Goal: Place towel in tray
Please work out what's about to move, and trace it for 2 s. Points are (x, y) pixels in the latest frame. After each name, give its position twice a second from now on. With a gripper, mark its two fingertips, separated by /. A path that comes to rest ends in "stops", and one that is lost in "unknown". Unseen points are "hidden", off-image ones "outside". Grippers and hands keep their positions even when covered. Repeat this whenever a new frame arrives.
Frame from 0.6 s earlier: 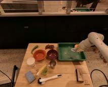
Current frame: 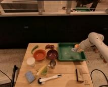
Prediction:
small grey towel: (75, 50) (75, 50) (74, 50) (72, 52) (71, 54)
robot's right gripper: (76, 50)/(76, 49) (76, 50)/(76, 50) (76, 52)/(75, 49) (76, 56)/(72, 47) (75, 58)/(71, 49)

